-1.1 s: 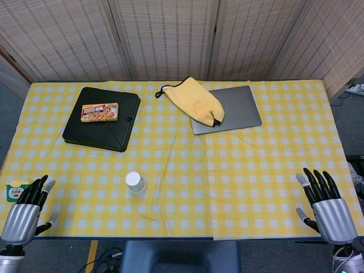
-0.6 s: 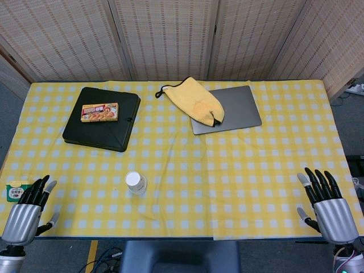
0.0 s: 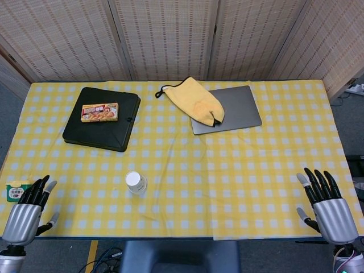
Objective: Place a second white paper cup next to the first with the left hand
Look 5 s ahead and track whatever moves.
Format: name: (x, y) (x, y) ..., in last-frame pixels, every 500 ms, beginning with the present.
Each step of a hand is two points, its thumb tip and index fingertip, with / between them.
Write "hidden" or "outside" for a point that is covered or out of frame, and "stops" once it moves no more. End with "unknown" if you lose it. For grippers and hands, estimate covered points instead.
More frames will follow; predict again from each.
white paper cup: (136, 183) (136, 183) (136, 183) (136, 183) (136, 183) (136, 183) (136, 183) (137, 183) (133, 182) (121, 178) (110, 178)
left robot hand: (57, 213)/(56, 181) (75, 211)/(79, 179) (96, 204)/(107, 174) (112, 196)/(125, 168) (126, 193)/(140, 167) (129, 190)/(141, 167) (128, 189)/(139, 169) (130, 189)/(139, 171) (126, 188)/(135, 170) (114, 186)/(122, 166) (102, 186)/(108, 167)

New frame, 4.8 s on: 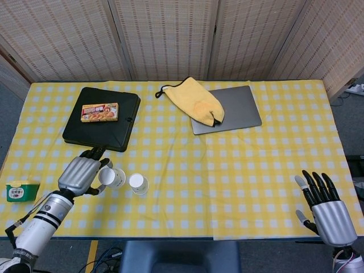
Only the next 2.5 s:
left robot hand: (105, 186)/(111, 166) (98, 185)/(104, 167) (99, 188)/(104, 171) (101, 189)/(107, 159) (79, 192)/(82, 156) (42, 212)/(34, 180)

